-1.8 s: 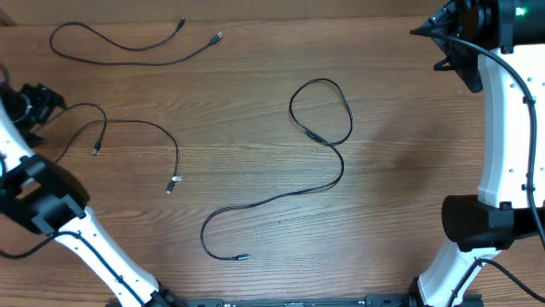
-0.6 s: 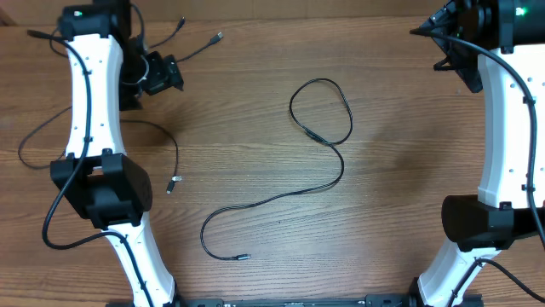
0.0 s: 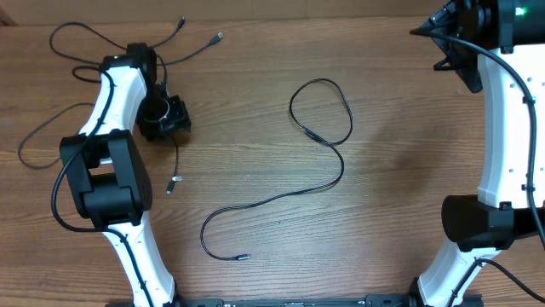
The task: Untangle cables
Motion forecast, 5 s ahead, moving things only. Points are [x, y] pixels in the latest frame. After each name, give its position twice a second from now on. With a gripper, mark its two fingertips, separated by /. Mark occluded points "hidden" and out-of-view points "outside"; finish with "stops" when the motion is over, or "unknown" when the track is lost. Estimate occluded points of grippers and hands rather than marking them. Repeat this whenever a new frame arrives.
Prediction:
black cable with white tag: [96, 136] [96, 136] [92, 130] [89, 125] [88, 124] [87, 125] [87, 125] [85, 117] [79, 114] stops
robot's left gripper: [168, 140]/[189, 131] [171, 143]/[182, 139] [167, 121]/[167, 121] [109, 99]/[109, 99] [81, 120]/[98, 106] [32, 176]/[59, 146] [28, 179]/[48, 154] [31, 152]/[31, 152] outside/[6, 95] [64, 87]/[79, 65] [223, 77]/[252, 72]

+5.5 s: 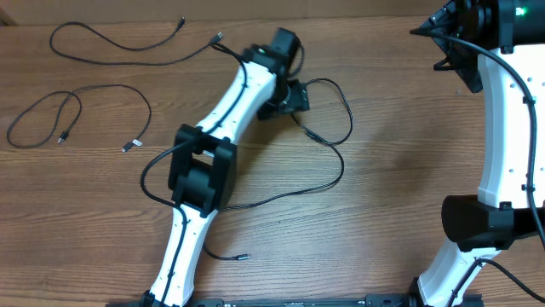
long black cable with silver plugs: [291, 165] [291, 165] [288, 166] [272, 155] [259, 106] [252, 136] [252, 167] [252, 168] [250, 171] [248, 171] [255, 148]
robot's left gripper: [274, 115]/[303, 108] [297, 128]/[317, 122] [302, 122]/[303, 122] [293, 75]/[293, 75] [257, 7]/[258, 7] [266, 77]/[266, 77] [257, 118]/[284, 115] [267, 149]/[302, 162] [261, 171]/[283, 183] [276, 181]/[277, 181] [278, 127]/[278, 127]

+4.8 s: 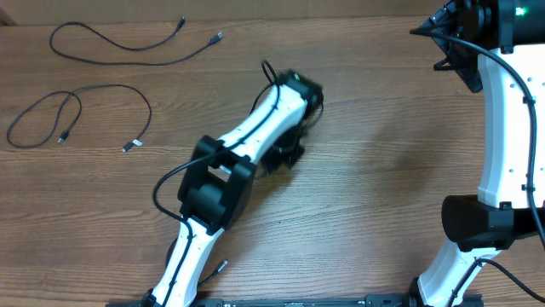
black cable with white tag: [77, 113] [77, 113] [77, 113] [77, 113] [77, 113] [77, 113] [77, 113] [77, 113] [77, 114] [74, 118] [70, 122]
long black cable with silver plugs: [247, 169] [268, 118] [267, 109] [257, 95] [209, 91] [173, 102] [162, 126] [135, 161] [110, 191] [96, 202] [83, 212]
robot's left gripper: [268, 172]/[268, 172] [281, 52]/[281, 52] [269, 40]/[270, 40] [249, 29]/[249, 29] [163, 20]/[163, 20] [155, 35]/[155, 34] [130, 92]/[130, 92] [76, 155]/[76, 155] outside outside [51, 166]/[70, 144]

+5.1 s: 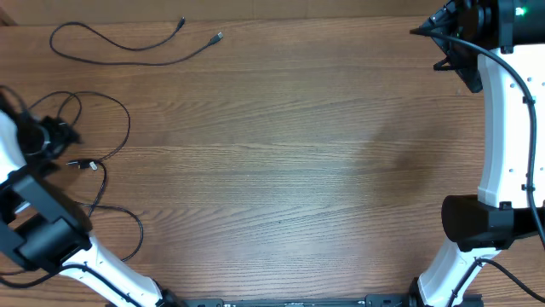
long black cable with silver plugs: [81, 213] [75, 216] [75, 216] [78, 220] [74, 211] [70, 218] [78, 212] [86, 210] [92, 212] [98, 213] [96, 215]
robot's left gripper: [65, 167]/[87, 143] [98, 179]/[124, 164] [107, 181]/[119, 174] [118, 192]/[118, 192] [92, 157]/[92, 157] [90, 174]/[90, 174] [81, 163]/[81, 163] [87, 144]/[87, 143] [125, 140]/[125, 140] [119, 159]/[120, 159] [120, 159]/[120, 159]

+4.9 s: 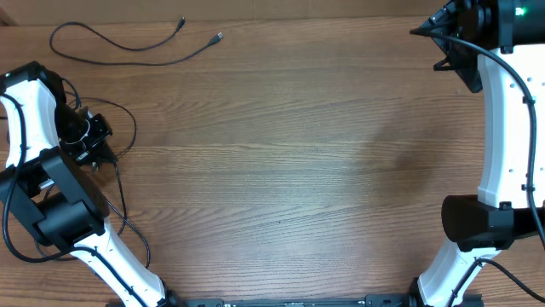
long black cable with silver plugs: [95, 215] [98, 213] [97, 209] [97, 203] [96, 197] [91, 201] [84, 207] [77, 213] [75, 216] [73, 218] [67, 230]
robot's left gripper: [116, 161]/[117, 161] [128, 151]/[128, 151] [125, 152]/[125, 151] [101, 130]/[101, 130] [74, 105]/[74, 105] [32, 156]/[33, 153] [31, 172]/[39, 158] [56, 180]/[75, 160] [64, 181]/[65, 181] [26, 177]/[26, 177] outside/[4, 184]

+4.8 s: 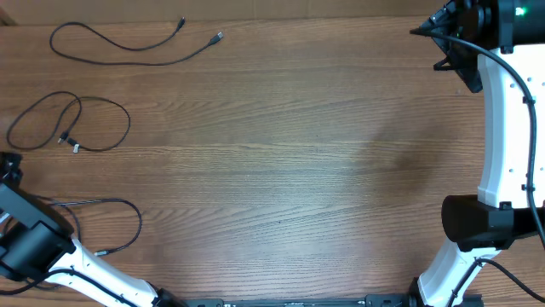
robot's left gripper: [10, 197]/[10, 196] outside/[9, 175] [80, 111]/[99, 75] [178, 99]/[222, 89] [186, 102]/[231, 95] stops
robot's right gripper: [439, 35]/[475, 73] [439, 35]/[475, 73] [439, 35]/[475, 73] [430, 32]/[465, 72] [389, 47]/[430, 78] [440, 150]/[494, 169] [441, 189]/[494, 207] [414, 173]/[470, 176] [382, 174]/[432, 159] [372, 180]/[419, 164] [389, 173]/[437, 167]

